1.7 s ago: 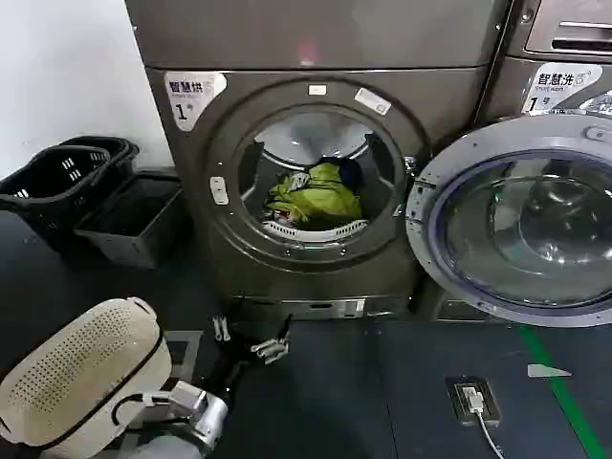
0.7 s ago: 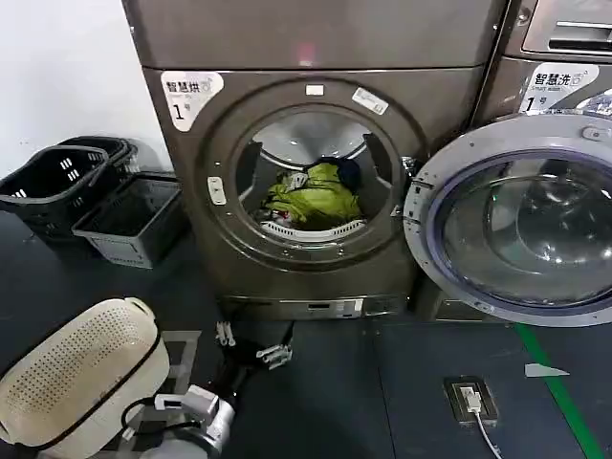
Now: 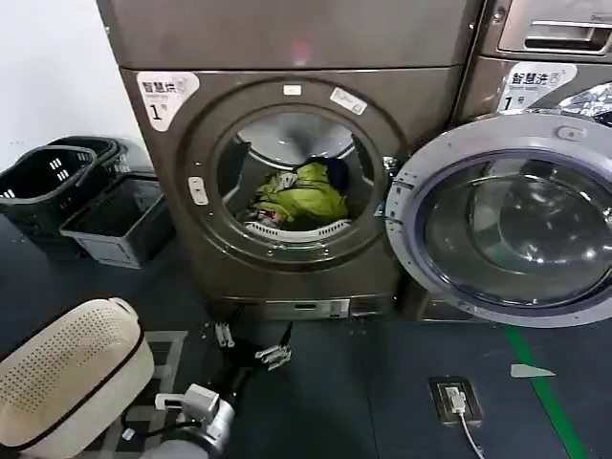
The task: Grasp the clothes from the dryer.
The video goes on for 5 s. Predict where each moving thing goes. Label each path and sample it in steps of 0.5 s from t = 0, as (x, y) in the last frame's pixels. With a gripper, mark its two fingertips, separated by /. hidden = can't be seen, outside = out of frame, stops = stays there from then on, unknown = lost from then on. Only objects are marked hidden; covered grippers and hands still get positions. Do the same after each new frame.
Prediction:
light grey garment with red print: (262, 219) (250, 220) (237, 220) (225, 221) (222, 223) (219, 226) (216, 229) (212, 236) (209, 247) (207, 257) (203, 273)
robot's left gripper: (263, 317)/(300, 331) (266, 317)/(302, 331) (267, 317)/(303, 331) (265, 318)/(302, 331) (256, 315)/(293, 326) (248, 311)/(286, 322) (244, 311)/(282, 319) stops

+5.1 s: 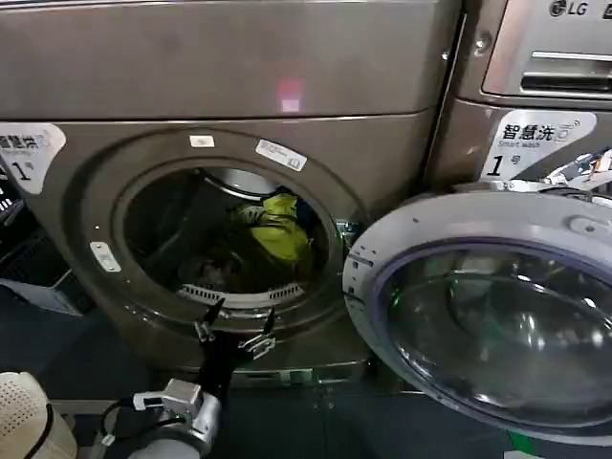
light grey garment with red print: (202, 275) (198, 291) (196, 304) (195, 312) stops
robot's left gripper: (244, 309)/(282, 318) (243, 307)/(281, 317) (215, 277)/(252, 295) (257, 245)/(265, 275) (258, 258)/(247, 289) (255, 269)/(240, 297) (245, 288)/(229, 316) (245, 292)/(227, 318) (255, 308)/(238, 334) (232, 309)/(215, 336) (212, 318)/(197, 347)

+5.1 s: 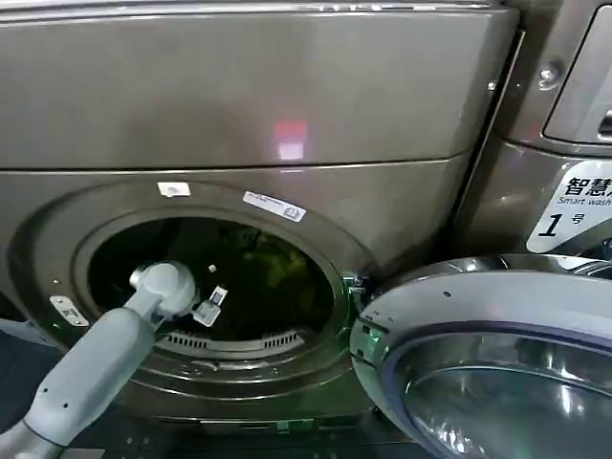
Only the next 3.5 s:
light grey garment with red print: (195, 312) (191, 313) (195, 311) (209, 304) (223, 296) (248, 273) (248, 274) (242, 282)
robot's left gripper: (208, 324)/(197, 346) (201, 339)/(199, 344) (203, 343)/(203, 343) (224, 315)/(224, 315) (245, 273)/(245, 273) (257, 244)/(257, 244) (246, 251)/(246, 251) (232, 263)/(232, 263)

